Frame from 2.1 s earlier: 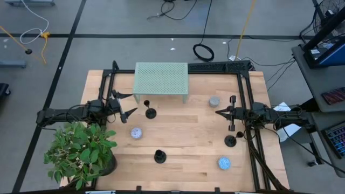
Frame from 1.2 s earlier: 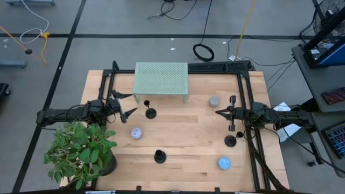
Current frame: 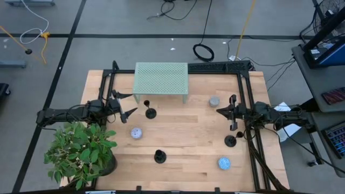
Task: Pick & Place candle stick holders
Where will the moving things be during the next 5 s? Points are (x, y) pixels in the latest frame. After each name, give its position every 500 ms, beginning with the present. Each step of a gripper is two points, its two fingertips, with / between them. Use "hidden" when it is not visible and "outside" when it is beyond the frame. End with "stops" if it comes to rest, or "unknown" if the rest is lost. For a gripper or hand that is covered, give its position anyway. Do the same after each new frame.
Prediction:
robot's left gripper: (133, 95)/(137, 108) (133, 95)/(137, 108) (133, 95)/(137, 108) (133, 94)/(136, 105) (134, 96)/(136, 107) (141, 108)/(140, 120) (144, 107)/(147, 118) (152, 106)/(155, 114) (153, 109)/(153, 110) (157, 117)/(157, 118) (157, 109)/(157, 109)
robot's right gripper: (216, 111)/(216, 111) (220, 108)/(220, 108) (216, 112)/(216, 110) (213, 114)/(213, 109) (211, 115)/(211, 110) (211, 113)/(212, 107) (211, 113)/(211, 108) stops

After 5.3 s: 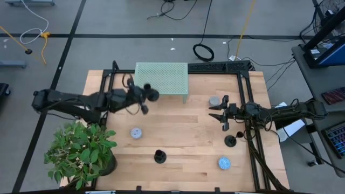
black candlestick holder: (151, 93) (146, 76) (143, 67) stops
black candlestick holder: (160, 156) (160, 156) (160, 156) (160, 156) (160, 156) (160, 156) (160, 156) (160, 156) (160, 156) (161, 157) (168, 141)
robot's left gripper: (153, 88)/(153, 89) (147, 68)/(147, 68) (144, 62)/(144, 63) (142, 61)/(143, 61) (138, 64)/(142, 67) (139, 81)/(143, 87) (150, 118)/(149, 126) (157, 141)/(154, 148) (162, 150)/(158, 157) (160, 158)/(160, 159) (168, 142)/(168, 142)
robot's right gripper: (209, 114)/(209, 109) (209, 114)/(209, 109) (209, 115)/(209, 108) (209, 116)/(209, 108) (209, 118)/(209, 109) (208, 121)/(207, 112) (203, 122)/(202, 113) stops

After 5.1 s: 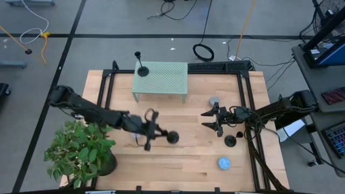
black candlestick holder: (170, 136) (165, 103) (160, 71) (159, 69) (158, 68) (157, 67) (159, 65) stops
robot's left gripper: (169, 134)/(168, 135) (158, 86)/(158, 86) (158, 68)/(158, 68) (156, 65)/(156, 65) (155, 63)/(155, 64) (155, 64)/(155, 64) (155, 63)/(158, 66) (156, 67)/(159, 70) (159, 77)/(162, 82) (160, 82)/(162, 87) (160, 82)/(162, 87)
robot's right gripper: (201, 123)/(200, 115) (200, 116)/(201, 109) (200, 116)/(201, 109) (200, 117)/(201, 109) (200, 117)/(201, 110) (200, 117)/(201, 110) (200, 117)/(201, 110) (201, 126)/(200, 118) (209, 137)/(204, 129) (231, 139)/(222, 132) (237, 142)/(227, 137)

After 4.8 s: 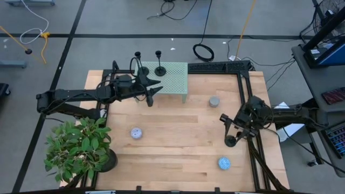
black candlestick holder: (233, 139) (233, 139) (233, 139) (233, 139) (233, 139) (234, 140) (233, 140) (232, 138) (232, 138) (231, 137) (223, 127)
robot's right gripper: (236, 142)/(226, 137) (235, 141)/(226, 136) (241, 140)/(232, 136) (239, 140)/(230, 136) (240, 140)/(230, 136) (242, 144)/(232, 140) (247, 149)/(237, 147) (239, 145)/(231, 142) (238, 142)/(231, 139) (229, 140)/(224, 138) (219, 133)/(218, 132)

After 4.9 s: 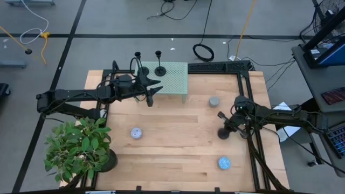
black candlestick holder: (225, 131) (215, 110) (202, 98) (190, 81) (178, 65) (178, 66) stops
robot's left gripper: (160, 81)/(162, 87) (161, 82)/(163, 87) (162, 88)/(164, 94) (164, 100)/(164, 105) (163, 103)/(163, 108) (162, 103)/(163, 109) (159, 108)/(159, 113) (151, 112)/(152, 117) (136, 109)/(137, 114) (134, 113)/(136, 117) (138, 115)/(139, 120)
robot's right gripper: (222, 136)/(221, 135) (213, 107)/(213, 106) (199, 89)/(199, 88) (175, 58)/(175, 58) (173, 54)/(174, 54) (171, 57)/(173, 56) (171, 59)/(176, 54) (182, 63)/(189, 56) (186, 84)/(191, 75) (186, 108)/(189, 97) (185, 108)/(187, 97)

